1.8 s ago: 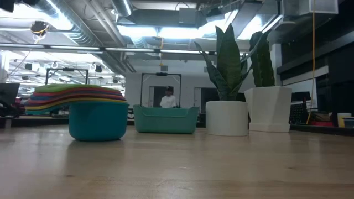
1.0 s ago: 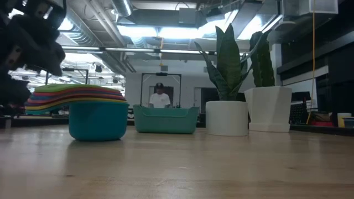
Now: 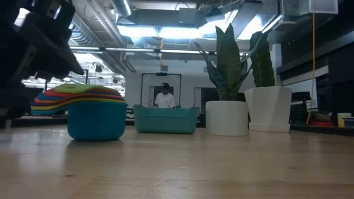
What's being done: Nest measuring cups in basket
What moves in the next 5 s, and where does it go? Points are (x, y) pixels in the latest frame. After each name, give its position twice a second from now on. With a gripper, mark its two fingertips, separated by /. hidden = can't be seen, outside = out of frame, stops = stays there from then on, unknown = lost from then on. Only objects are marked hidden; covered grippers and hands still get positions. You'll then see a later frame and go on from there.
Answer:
stack of colorful measuring cups: (88, 111) (88, 111) (89, 111) (94, 111) (96, 111) (97, 110) (100, 109) (98, 108) (119, 75) (152, 66) (163, 72)
robot's left gripper: (61, 111)/(80, 75) (67, 111)/(85, 75) (90, 120)/(107, 81) (105, 118)/(119, 81) (105, 117)/(120, 80) (105, 117)/(120, 80) (108, 111)/(117, 86) (111, 104)/(115, 91) (132, 69)/(134, 57) (177, 51)/(178, 40) (180, 61)/(181, 53)

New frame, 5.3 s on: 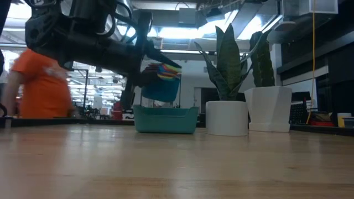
stack of colorful measuring cups: (162, 82) (155, 86) (144, 90) (145, 95) (144, 103) (143, 106) (143, 108) (143, 108) (143, 109) (144, 109) (143, 113)
teal plastic basket: (166, 119) (163, 119) (158, 119) (157, 120) (154, 120) (152, 120) stops
robot's left gripper: (178, 75)/(180, 67) (175, 84)/(178, 76) (160, 82)/(161, 75) (163, 81)/(164, 74) (157, 101)/(160, 92) (155, 105)/(161, 90) (155, 105)/(161, 89) (155, 105)/(161, 89) (156, 105)/(161, 89) (156, 105)/(162, 87) (152, 114)/(163, 86)

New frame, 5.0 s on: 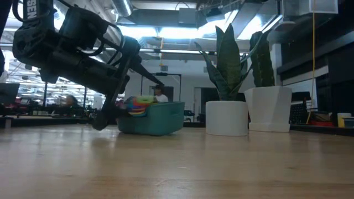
stack of colorful measuring cups: (143, 113) (142, 112) (141, 112) (139, 112) (137, 112) stops
robot's left gripper: (152, 114)/(163, 86) (152, 109)/(164, 78) (149, 112)/(162, 80) (138, 112)/(155, 83) (128, 112)/(147, 83) (117, 118)/(139, 89) (108, 101)/(128, 72) (122, 55)/(128, 20) (123, 17)/outside (98, 40)/(92, 28) (97, 51)/(88, 40)

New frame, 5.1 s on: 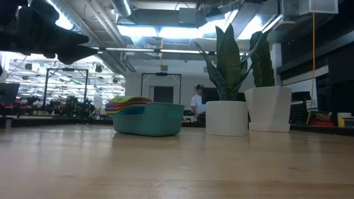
robot's left gripper: (97, 51)/(89, 40) (98, 53)/(93, 44) stops
robot's right gripper: outside outside outside outside/(302, 5) (299, 8)/(289, 14) (281, 31)/(277, 33) (279, 54)/(273, 56) (281, 56)/(274, 59) (284, 55)/(276, 58) (288, 53)/(279, 57) (288, 53)/(279, 57)

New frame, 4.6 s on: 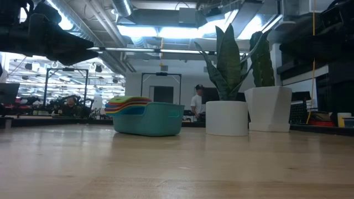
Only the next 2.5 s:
robot's right gripper: (288, 53)/(279, 57) (288, 53)/(279, 57) (288, 53)/(279, 57) (286, 54)/(278, 57) (280, 56)/(274, 58) (280, 56)/(274, 58)

